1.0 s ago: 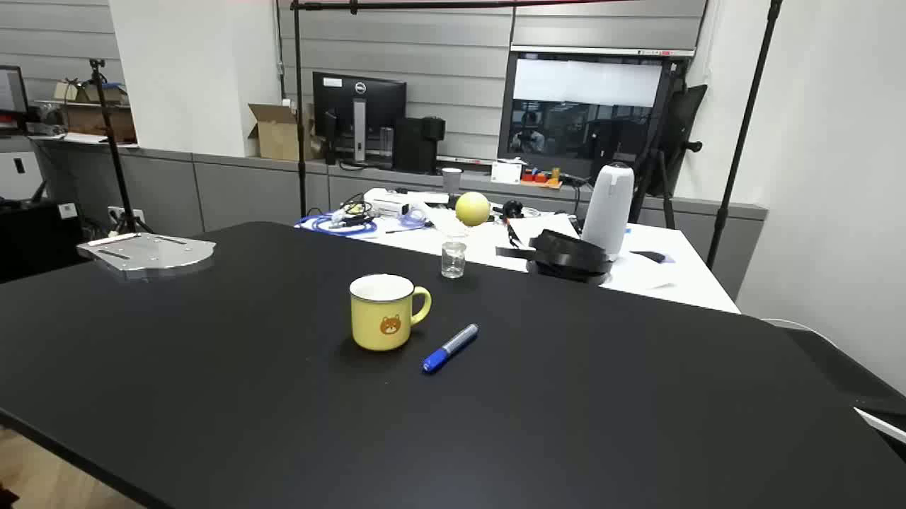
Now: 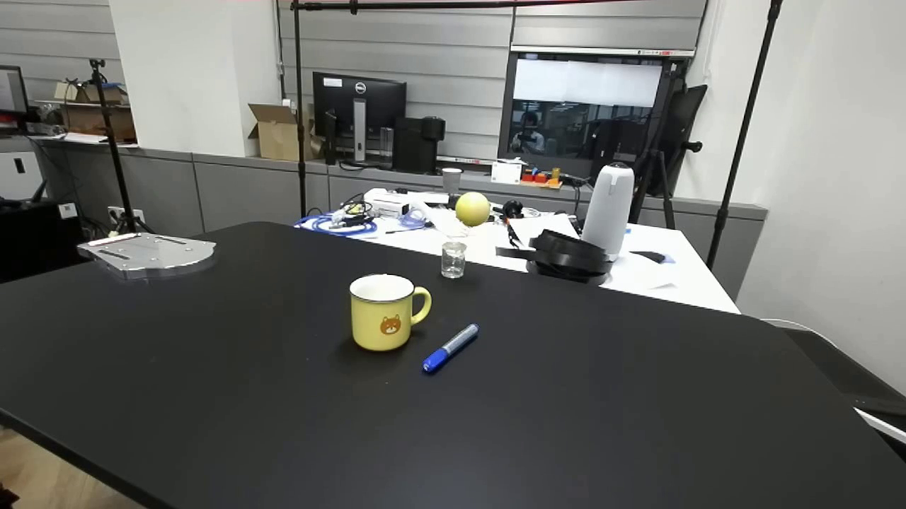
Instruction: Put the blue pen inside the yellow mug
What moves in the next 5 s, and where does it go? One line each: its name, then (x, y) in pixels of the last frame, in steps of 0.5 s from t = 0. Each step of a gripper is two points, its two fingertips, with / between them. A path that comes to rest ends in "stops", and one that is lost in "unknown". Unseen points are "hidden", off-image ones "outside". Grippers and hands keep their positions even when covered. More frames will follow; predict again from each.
gripper: outside outside outside (496, 57)/(429, 57) (514, 121)/(456, 104) (516, 190)/(461, 167) (492, 254)/(444, 230) (488, 266)/(441, 241) (494, 312)/(444, 287) (493, 340)/(443, 317) (487, 345)/(439, 322)

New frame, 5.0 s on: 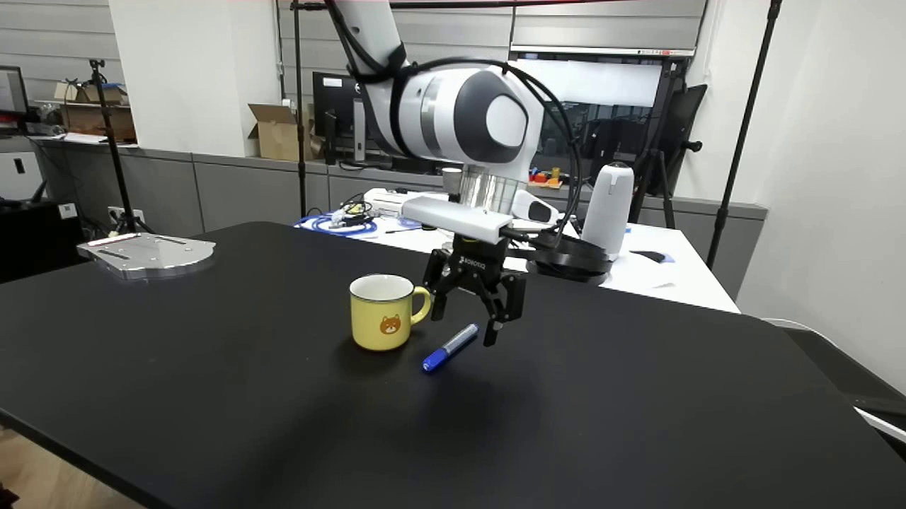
blue and grey marker pen: (450, 348) (450, 348) (451, 347) (455, 341) (455, 321) (422, 261) (384, 230) (374, 243) (373, 259) (371, 265) (377, 279)
gripper: (487, 345)/(439, 322) (486, 355)/(438, 333) (473, 364)/(440, 348) (464, 356)/(453, 350) (469, 327)/(457, 324) (429, 262)/(416, 259) (380, 233)/(368, 228) (372, 248)/(360, 241) (378, 272)/(367, 264) (374, 278)/(364, 270) (379, 289)/(368, 282)

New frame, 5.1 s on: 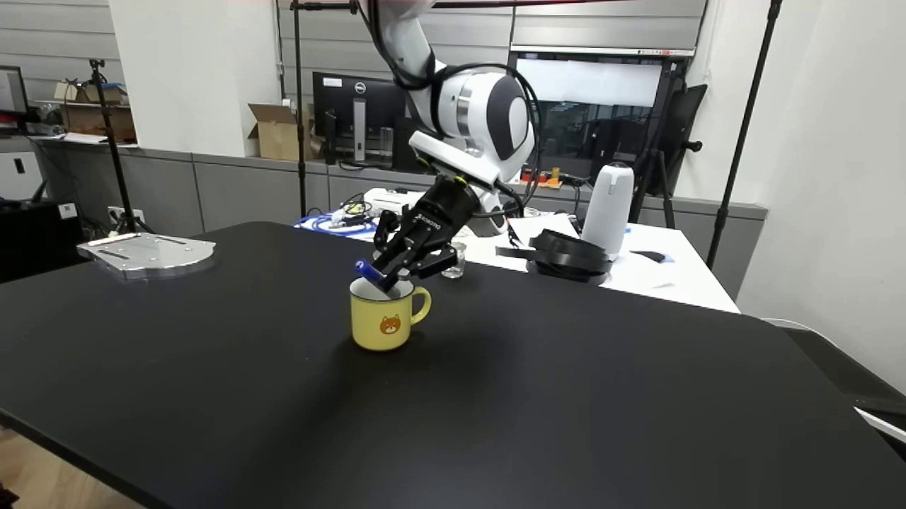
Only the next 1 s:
blue and grey marker pen: (378, 281) (374, 292) (371, 301)
gripper: (381, 291)/(368, 282) (409, 290)/(372, 267) (443, 236)/(391, 222)

